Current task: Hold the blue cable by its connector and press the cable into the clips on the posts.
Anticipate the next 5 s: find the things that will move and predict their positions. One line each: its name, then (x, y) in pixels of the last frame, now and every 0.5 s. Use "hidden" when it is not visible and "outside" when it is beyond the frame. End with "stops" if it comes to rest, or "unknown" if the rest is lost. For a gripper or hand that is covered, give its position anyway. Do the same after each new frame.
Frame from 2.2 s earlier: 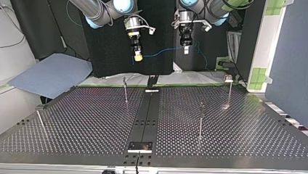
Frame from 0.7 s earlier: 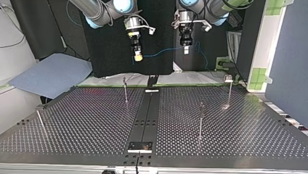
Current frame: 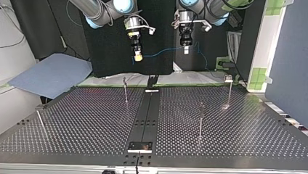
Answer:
blue cable: (180, 49) (180, 49) (180, 49) (180, 49) (180, 49) (181, 48) (181, 48) (181, 48) (182, 47) (185, 49) (188, 53)
robot's left gripper: (186, 53) (186, 53) (186, 53) (186, 53) (186, 53) (188, 53) (190, 51) (190, 51) (190, 51) (197, 52) (197, 60)
robot's right gripper: (139, 57) (139, 57) (139, 57) (139, 57) (139, 57) (139, 57) (139, 57) (137, 55) (137, 51) (139, 56) (143, 65)

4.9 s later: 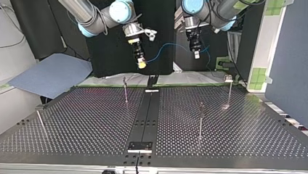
blue cable: (188, 50) (191, 61) (195, 72) (198, 81) (199, 83) (200, 86) (201, 89) (201, 95) (203, 100) (204, 104) (205, 107)
robot's left gripper: (197, 57) (199, 69) (205, 79) (219, 96) (223, 93) (219, 90) (219, 95) (217, 101) (217, 107) (217, 113) (218, 122)
robot's right gripper: (143, 63) (146, 73) (150, 80) (151, 86) (152, 92) (154, 97) (152, 99) (154, 102) (156, 105) (157, 108) (154, 111)

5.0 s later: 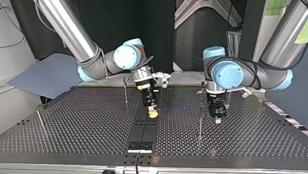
blue cable: (205, 107) (206, 109) (205, 109) (205, 109) (204, 108) (203, 104) (202, 103) (200, 103) stops
robot's left gripper: (218, 122) (224, 126) (221, 124) (222, 120) (216, 115) (217, 104) (213, 101) (208, 100) (207, 100) (202, 101) (199, 102)
robot's right gripper: (154, 111) (147, 115) (146, 115) stops

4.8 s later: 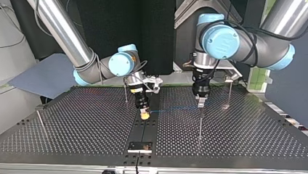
blue cable: (199, 103) (199, 104) (200, 104) (201, 105) (201, 105) (200, 105) (199, 105) (196, 104) (194, 102) (192, 99) (190, 97)
robot's left gripper: (200, 102) (190, 103) (191, 108) (189, 117) (191, 116) (188, 115) (184, 115) (170, 102) (167, 94) (157, 86) (151, 80)
robot's right gripper: (146, 113) (146, 113) (146, 113) (146, 113) (145, 113) (145, 112) (145, 109) (138, 99) (128, 88) (123, 85) (118, 80)

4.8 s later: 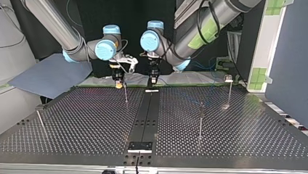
blue cable: (191, 98) (190, 96) (189, 94) (189, 92) (188, 94) (187, 96) (186, 98) (185, 100) stops
robot's left gripper: (154, 82) (148, 78) (145, 72) (139, 74) (142, 74) (138, 78) (137, 81) (135, 81) (133, 83) (134, 87) (133, 86)
robot's right gripper: (120, 83) (117, 79) (115, 77) (115, 78) (114, 78) (110, 78) (108, 81) (104, 80) (104, 81) stops

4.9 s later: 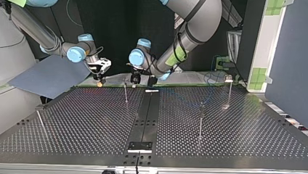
blue cable: (184, 102) (184, 102) (183, 101) (183, 101) (183, 99) (183, 100) (183, 102) (183, 105) (183, 106) stops
robot's left gripper: (134, 87) (132, 81) (131, 76) (130, 81) (129, 83) (131, 83) (134, 86) (135, 85) (133, 92) (135, 96) (137, 95)

